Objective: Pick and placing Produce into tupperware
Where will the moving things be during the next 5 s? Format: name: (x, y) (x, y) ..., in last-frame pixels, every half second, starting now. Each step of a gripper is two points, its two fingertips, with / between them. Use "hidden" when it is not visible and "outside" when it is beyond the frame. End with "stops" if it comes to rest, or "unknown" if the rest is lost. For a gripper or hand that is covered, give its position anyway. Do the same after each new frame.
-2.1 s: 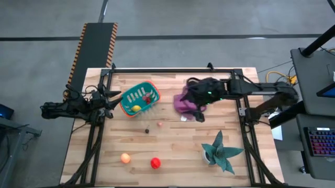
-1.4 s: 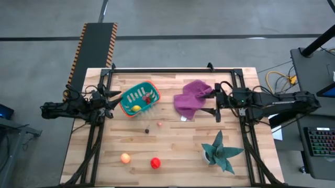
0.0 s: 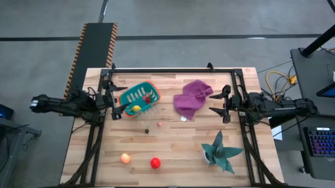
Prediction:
robot's left gripper: (130, 89)/(134, 103) (137, 82)/(141, 97) (145, 107)/(140, 123) (148, 122)/(138, 135) (151, 124)/(142, 136) (152, 107)/(153, 117) (156, 113)/(156, 125) (160, 117)/(160, 129) stops

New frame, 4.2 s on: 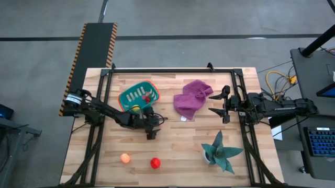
small pink radish: (160, 124) (160, 124) (159, 124) (159, 124) (162, 123) (166, 114) (164, 110) (147, 137) (142, 144) (156, 125) (148, 88)
robot's left gripper: (161, 117)/(162, 128) (161, 117)/(162, 128) (161, 120)/(162, 126) (162, 122)/(162, 124) (164, 122)/(164, 123) (169, 113)/(169, 114) (163, 105)/(163, 107) (148, 140)/(147, 142) (143, 143)/(142, 144) (154, 132)/(153, 133) (151, 83)/(152, 83)

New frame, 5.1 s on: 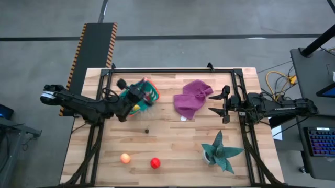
small pink radish: (145, 79) (145, 79) (148, 81) (154, 84) (156, 89) (158, 94) (152, 88) (145, 79) (147, 79) (160, 98) hidden
robot's left gripper: (145, 78)/(146, 79) (142, 78)/(143, 79) (142, 78)/(143, 78) (148, 79)/(149, 80) (151, 80)/(152, 80) (153, 86)/(154, 87) (155, 88)/(155, 89) (144, 78)/(145, 78) (145, 76)/(146, 77) (162, 97)/(162, 98) (148, 84)/(148, 85)

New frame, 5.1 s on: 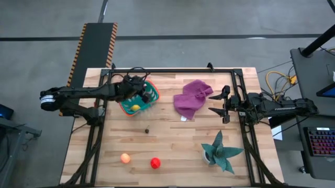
robot's left gripper: (145, 84)/(146, 84) (142, 86)/(143, 87) (142, 85)/(145, 88) (156, 83)/(160, 90) (162, 106)/(160, 116) (156, 122)/(154, 132) (145, 123)/(149, 130) (144, 130)/(150, 134) (145, 129)/(152, 132) stops

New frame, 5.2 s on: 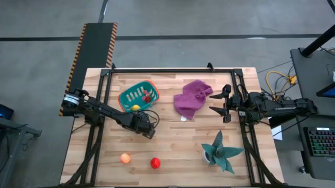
dark cherry: hidden hidden hidden hidden (172, 130) (176, 126) (173, 117) (164, 103) (156, 88) (150, 85) (153, 86)
robot's left gripper: (145, 128)/(149, 131) (145, 128)/(148, 130) (147, 129)/(149, 130) (161, 131)/(162, 133) (175, 128)/(175, 132) (180, 123)/(179, 126) (179, 113)/(179, 116) (164, 88)/(166, 90) (157, 84)/(159, 86) (148, 81)/(150, 83) (150, 82)/(153, 84)

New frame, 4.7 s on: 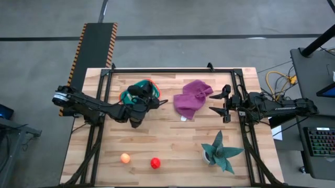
dark cherry: (148, 85) (158, 89) (170, 105) (167, 142) (169, 139) (172, 113) (163, 95) hidden hidden hidden hidden
robot's left gripper: (148, 81)/(150, 83) (155, 83)/(158, 86) (174, 99)/(175, 103) (171, 139)/(169, 142) (159, 150)/(156, 152) (177, 110)/(177, 113) (163, 89)/(165, 92) (152, 83)/(153, 85) (144, 84)/(146, 86) (145, 88)/(145, 91) (145, 89)/(145, 92)

